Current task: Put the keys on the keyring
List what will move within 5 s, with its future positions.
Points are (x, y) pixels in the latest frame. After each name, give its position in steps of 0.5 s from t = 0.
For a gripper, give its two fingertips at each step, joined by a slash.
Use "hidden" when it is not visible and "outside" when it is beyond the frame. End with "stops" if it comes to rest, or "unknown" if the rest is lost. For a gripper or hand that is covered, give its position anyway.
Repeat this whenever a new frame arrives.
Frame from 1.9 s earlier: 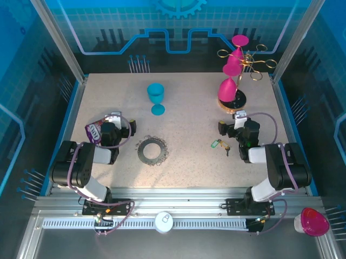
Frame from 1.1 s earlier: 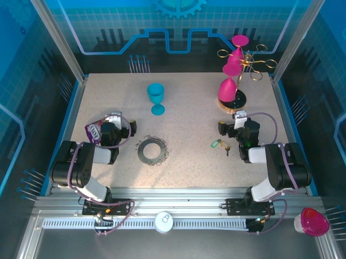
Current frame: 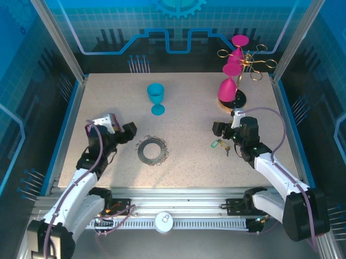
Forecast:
metal disc with keyrings: (152, 151) (152, 151) (152, 151) (152, 151) (152, 151) (152, 151) (152, 151) (153, 149) (156, 144) (160, 140) (165, 141)
robot's left gripper: (117, 128)/(133, 124) (132, 156)/(145, 148) (138, 165)/(147, 159) (142, 162)/(148, 159) (147, 162)/(150, 160) (146, 163)/(148, 161) (146, 163)/(147, 162) (146, 163)/(146, 163) (155, 145)/(155, 145) (162, 127)/(162, 128) (175, 137)/(175, 137)
robot's right gripper: (215, 123)/(229, 123) (202, 136)/(214, 136) (207, 140)/(218, 140) (208, 140)/(220, 141) (209, 141)/(220, 142) (209, 141)/(221, 142) (209, 141)/(221, 142) (210, 141)/(221, 142) (209, 137)/(221, 138) (207, 124)/(218, 121) (197, 127)/(205, 120)

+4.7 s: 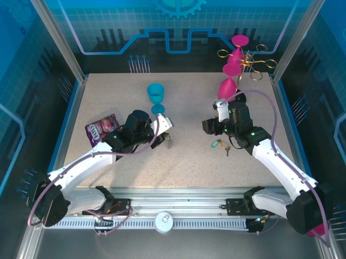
metal disc with keyrings: (162, 138) (167, 143) (172, 149) (176, 153) (177, 153) (176, 152) (175, 152) stops
robot's left gripper: (168, 130)/(168, 130) (176, 139)/(176, 139) (178, 142)/(178, 143) (175, 145)/(175, 145) (175, 146)/(175, 146) (173, 140)/(175, 148) (159, 135)/(164, 143) (159, 140)/(163, 147) (163, 143)/(165, 149) (168, 143)/(169, 149) (170, 145)/(170, 146)
robot's right gripper: (204, 122)/(215, 118) (191, 141)/(195, 133) (183, 145)/(184, 139) (180, 148)/(180, 143) (177, 148)/(178, 144) (176, 145)/(176, 145) stops

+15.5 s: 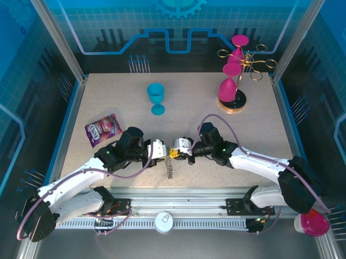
key with yellow tag: hidden hidden hidden hidden (225, 148) (225, 148) (225, 148) (225, 148) (214, 144) (195, 146) (187, 148)
robot's right gripper: (170, 155)/(170, 154) (169, 155)/(168, 155) (174, 155)/(175, 148) (207, 141)/(211, 140) (222, 140)/(228, 141) (229, 144)/(235, 147) (228, 146)/(232, 149) (230, 147)/(230, 147) (218, 136)/(218, 136) (192, 142)/(193, 142) (181, 151)/(181, 151)

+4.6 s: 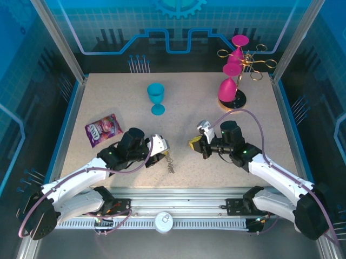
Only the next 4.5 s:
key with yellow tag: (191, 146) (185, 149) (179, 151) (174, 153) (174, 152) (173, 151) (172, 154) (171, 156) (173, 153) (173, 153)
robot's right gripper: (190, 143)/(191, 142) (179, 152)/(179, 152) (174, 154)/(174, 154) (172, 150)/(173, 150) (173, 149)/(173, 148) (173, 148)/(174, 145) (175, 149)/(176, 143) (171, 154)/(170, 149) (174, 151)/(175, 146) (172, 152)/(173, 149)

